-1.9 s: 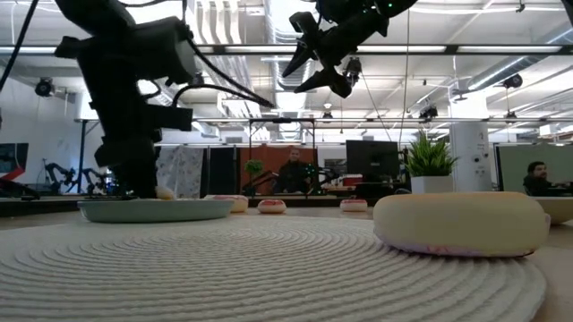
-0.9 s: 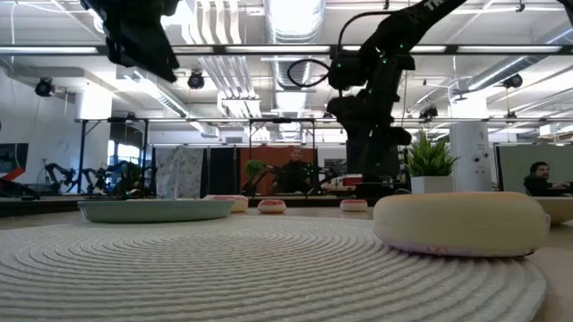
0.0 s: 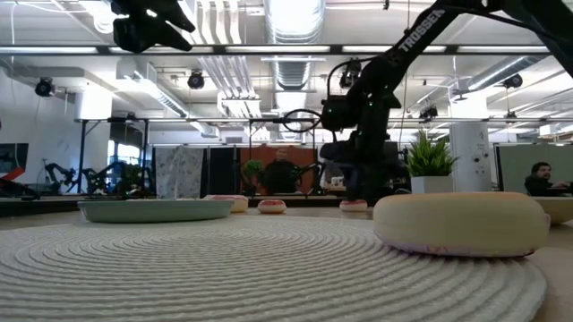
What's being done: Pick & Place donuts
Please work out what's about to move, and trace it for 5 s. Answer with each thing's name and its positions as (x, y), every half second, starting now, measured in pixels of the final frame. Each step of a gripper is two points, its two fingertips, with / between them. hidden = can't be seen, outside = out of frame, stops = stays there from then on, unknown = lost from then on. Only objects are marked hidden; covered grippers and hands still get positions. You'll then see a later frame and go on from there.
small red-iced donut: (354, 206) (342, 196) (260, 146) (232, 175) (213, 201) stops
robot's left gripper: (190, 45)/(193, 31) (181, 55)/(184, 43) (152, 86)/(156, 77) (134, 64)/(137, 49) (127, 57)/(129, 41) (124, 60)/(126, 46) (125, 61)/(129, 47) (127, 61)/(131, 47) stops
robot's right gripper: (353, 206)/(364, 208) (344, 197)/(345, 197) (264, 149)/(264, 150) (209, 172)/(209, 173) (216, 190)/(227, 196) (240, 160)/(253, 165) (273, 192)/(286, 194) (275, 198)/(287, 200) (281, 200)/(288, 201) (287, 190)/(292, 191) (265, 181)/(276, 183)

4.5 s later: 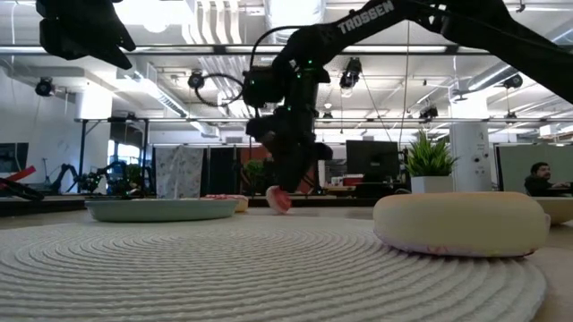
small red-iced donut: (278, 199) (272, 202) (265, 205) (261, 207) (261, 207) (261, 207) (261, 207) (258, 205) (240, 160) (201, 162) (157, 180)
robot's left gripper: (129, 61)/(133, 47) (131, 61)/(135, 48) (154, 87)/(164, 80) (234, 124)/(242, 116) (259, 173)/(268, 169) (255, 191)/(263, 189) (253, 197)/(258, 196) (249, 205)/(251, 205) (248, 161)/(248, 161) (141, 171)/(141, 171) (123, 193)/(123, 193)
robot's right gripper: (287, 190)/(292, 191) (265, 181)/(276, 183) (286, 138)/(294, 143) (341, 125)/(350, 130) (362, 138)/(372, 143) (361, 136)/(370, 140) (360, 135)/(369, 140) (358, 135)/(367, 140) (358, 136)/(367, 140) (349, 133)/(357, 137) (342, 131)/(351, 137)

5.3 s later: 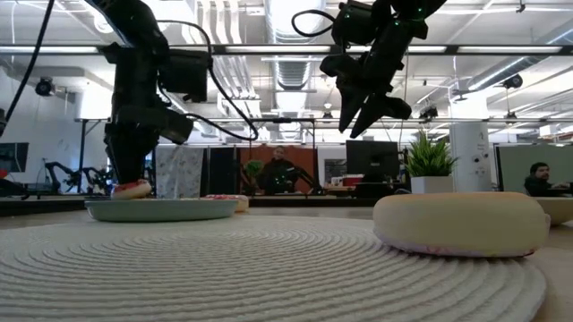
large pink-iced donut: (226, 204) (226, 204) (226, 204) (226, 203) (226, 202) (227, 202) (246, 172) (283, 123) (310, 110) (332, 100) (333, 102)
robot's left gripper: (128, 191)/(129, 191) (126, 179)/(129, 177) (224, 147)/(225, 147) (218, 183)/(220, 184) (220, 204)/(223, 206) (223, 205)/(223, 205) (235, 179)/(235, 179) (293, 119)/(293, 119) (328, 110)/(328, 110) (332, 100)/(332, 100) (331, 103)/(331, 103)
robot's right gripper: (343, 132)/(352, 137) (343, 132)/(352, 137) (343, 132)/(352, 137) (344, 132)/(353, 137) (345, 133)/(354, 138) (346, 134)/(355, 139) (345, 130)/(354, 136) (395, 114)/(406, 121) (372, 80)/(386, 98) (342, 66)/(359, 97) (336, 72)/(350, 98)

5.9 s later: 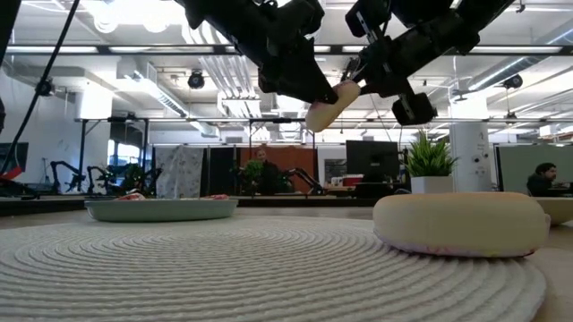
large pink-iced donut: (333, 106) (368, 130) (402, 154) (437, 178) hidden hidden hidden hidden hidden hidden hidden
robot's left gripper: (329, 104)/(332, 101) (298, 103)/(304, 99) (284, 102)/(289, 98) (278, 108)/(284, 103) (277, 109)/(283, 104) (275, 110)/(282, 105) (200, 113)/(194, 111) outside outside outside outside
robot's right gripper: (343, 95)/(344, 97) (388, 119)/(389, 120) (450, 133)/(450, 134) (439, 164)/(439, 165) (443, 177)/(446, 179) (462, 183)/(475, 186) (414, 135)/(421, 140) (410, 131)/(416, 138) (403, 128)/(410, 135) (403, 128)/(410, 135) (388, 103)/(397, 119)

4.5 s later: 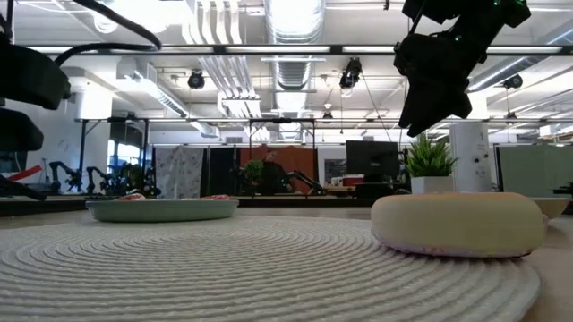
large chocolate-iced donut: hidden (2, 158) (158, 96) (241, 96) (293, 98) (300, 105) (348, 118) (439, 141) (491, 170) (515, 185) (523, 187)
robot's left gripper: outside outside (215, 91)/(215, 91) (271, 94)/(271, 94) (286, 99)/(286, 99) (290, 93)/(292, 91) (275, 107)/(282, 98) (251, 117)/(258, 109) stops
robot's right gripper: (403, 128)/(410, 135) (388, 103)/(397, 119) (327, 89)/(338, 120) (298, 66)/(313, 107) (301, 67)/(313, 104) (311, 85)/(315, 96) (334, 110)/(335, 111) (480, 122)/(480, 122) (503, 156)/(504, 156) (535, 173)/(548, 180) (548, 169)/(560, 173)

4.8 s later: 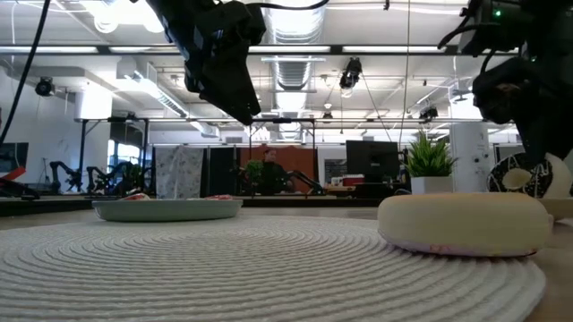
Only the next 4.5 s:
large chocolate-iced donut: (529, 186) (514, 188) (516, 191) (496, 201) (501, 206) (501, 206) (501, 206) (498, 206) (459, 169) (394, 97)
robot's left gripper: (249, 120)/(257, 113) (249, 121)/(256, 113) (248, 121)/(255, 114) (248, 121)/(255, 114) (248, 121)/(255, 114) (247, 122)/(254, 115) (246, 122)/(253, 116) (243, 124)/(250, 118) (240, 129)/(246, 123) (289, 73)/(298, 68)
robot's right gripper: (541, 163)/(553, 168) (526, 168)/(535, 170) (525, 165)/(541, 169) (532, 161)/(543, 162) (490, 158)/(500, 165) (501, 181)/(507, 183) (487, 174)/(494, 178) (487, 199)/(494, 198) (466, 186)/(466, 186) (377, 61)/(377, 61)

